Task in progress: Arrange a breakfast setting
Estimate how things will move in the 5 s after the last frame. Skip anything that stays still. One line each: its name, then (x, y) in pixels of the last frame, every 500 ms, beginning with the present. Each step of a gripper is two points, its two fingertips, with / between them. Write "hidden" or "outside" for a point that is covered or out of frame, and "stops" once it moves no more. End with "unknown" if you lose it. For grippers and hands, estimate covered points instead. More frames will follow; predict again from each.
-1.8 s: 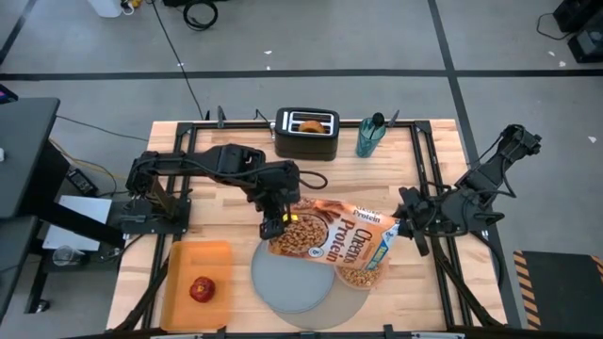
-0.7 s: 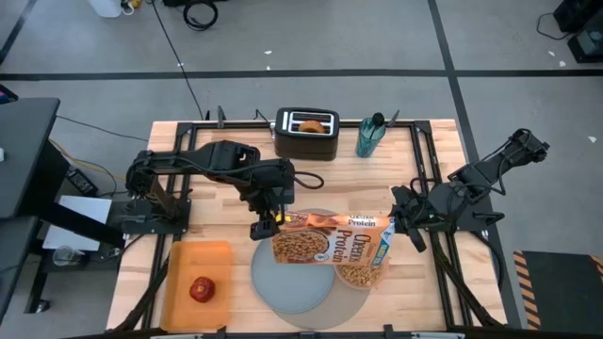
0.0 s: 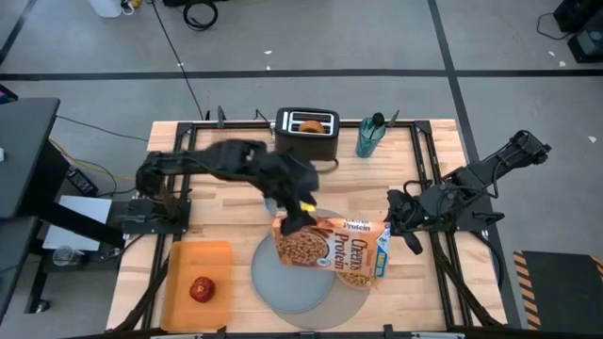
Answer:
orange cereal bag: (332, 245) (332, 244) (331, 243) (330, 238) (326, 225) (326, 201) (334, 192) (335, 158) (282, 127) (239, 119) (214, 115)
robot's left gripper: (315, 204)/(317, 222) (326, 216)/(327, 235) (324, 222)/(325, 236) (324, 228)/(324, 228) (318, 217)/(318, 217) (308, 197)/(308, 197) (317, 189)/(317, 189) (310, 164)/(310, 164) (260, 137)/(260, 137) (226, 132)/(227, 132) (208, 134)/(209, 134)
robot's right gripper: (374, 235)/(374, 235) (373, 235)/(373, 235) (373, 234)/(373, 234) (375, 235)/(374, 233) (397, 203)/(395, 195) (420, 157)/(418, 150) (418, 155)/(417, 147) (427, 128)/(427, 121) (425, 126)/(426, 119) (413, 135)/(415, 129) (409, 138)/(410, 132)

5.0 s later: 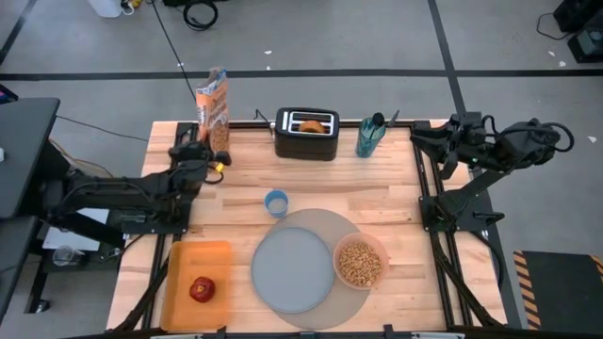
orange cereal bag: (214, 115) (194, 109) (187, 106) (189, 106) (190, 112) (193, 119) stops
robot's left gripper: (208, 134)/(209, 134) (193, 130)/(194, 130) (184, 127)/(184, 127) (188, 128)/(190, 128) (187, 129)/(201, 128) (183, 127)/(201, 126) (177, 117)/(195, 119) (173, 112)/(191, 118) (163, 103)/(181, 108) (151, 76)/(168, 79) (183, 77)/(185, 80)
robot's right gripper: (409, 138)/(410, 132) (408, 138)/(410, 132) (408, 138)/(410, 133) (408, 138)/(409, 133) (407, 139)/(408, 134) (406, 142)/(406, 136) (405, 145)/(406, 139) (405, 147)/(405, 141) (405, 148)/(405, 141) (404, 148)/(404, 141) (397, 152)/(398, 145)

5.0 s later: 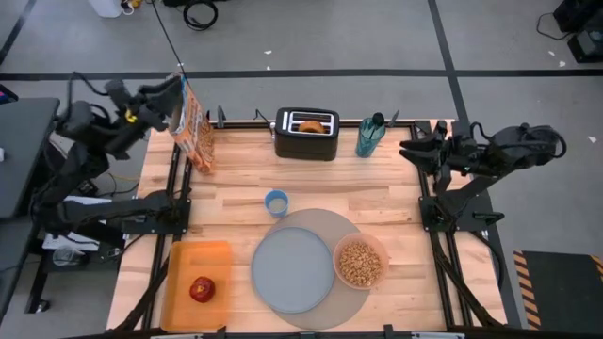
robot's left gripper: (183, 77)/(185, 80) (221, 100)/(221, 105) (243, 117)/(243, 124) (248, 120)/(249, 127) (243, 96)/(246, 101) (241, 93)/(243, 97) (235, 90)/(237, 94) stops
robot's right gripper: (397, 152)/(398, 145) (350, 156)/(353, 149) (303, 150)/(307, 145) (302, 135)/(305, 130) (312, 122)/(315, 115) (309, 125)/(311, 117) (310, 126)/(312, 118) (310, 129)/(312, 121) (307, 132)/(309, 125) stops

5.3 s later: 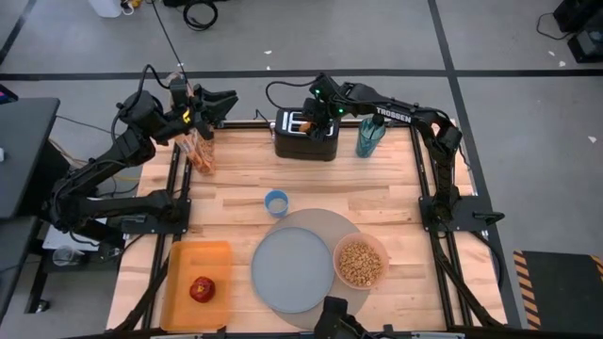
bagel half: (312, 130) (314, 130) (315, 130) (315, 130) (315, 130) (315, 130) (315, 130) (315, 130) (315, 130) (313, 128) (311, 142)
robot's right gripper: (306, 132)/(308, 125) (306, 132)/(308, 125) (306, 132)/(308, 125) (306, 132)/(308, 125) (306, 132)/(308, 125) (306, 132)/(308, 125) (306, 132)/(308, 126) (306, 132)/(308, 128) (306, 132)/(307, 128) (306, 126)/(307, 122) (304, 112)/(305, 107)

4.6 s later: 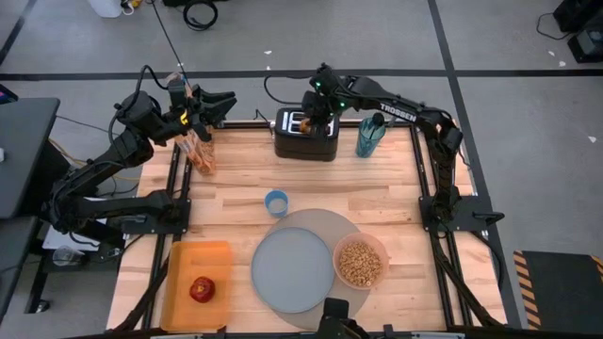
bagel half: (313, 127) (311, 146) (309, 165) (306, 199) (294, 266) (296, 282) (296, 282) (297, 282) (297, 282) (300, 282) (306, 278)
robot's left gripper: (235, 94)/(237, 99) (235, 94)/(237, 99) (233, 94)/(234, 99) (220, 97)/(220, 103) (219, 101)/(218, 106) (225, 146)/(219, 151) (224, 154)/(220, 159) (224, 159)/(220, 163) stops
robot's right gripper: (306, 124)/(307, 119) (305, 112)/(306, 106) (309, 125)/(309, 120) (312, 198)/(309, 192) (297, 255)/(294, 249) (307, 272)/(305, 266) (297, 280)/(293, 271) (294, 280)/(290, 271) (296, 284)/(291, 276) (302, 283)/(296, 276) (313, 272)/(307, 265)

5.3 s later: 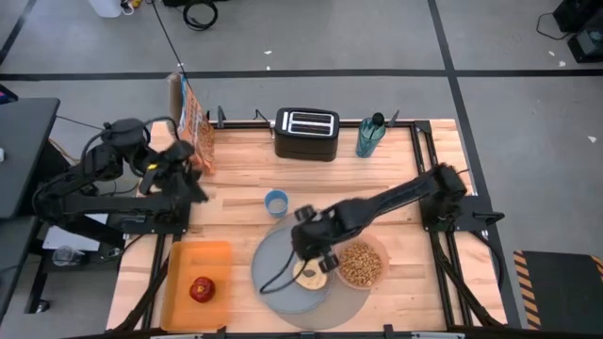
robot's left gripper: (209, 200)/(203, 201) (216, 221)/(214, 223) (226, 240)/(228, 243) (200, 281)/(205, 288) (201, 280)/(206, 289) (197, 285)/(199, 295) (199, 282)/(201, 292) (201, 283)/(203, 291) (202, 286)/(202, 288) (198, 291)/(198, 292) (208, 279)/(208, 280)
robot's right gripper: (306, 249)/(302, 240) (319, 186)/(320, 176) (340, 160)/(341, 150) (338, 154)/(339, 143) stops

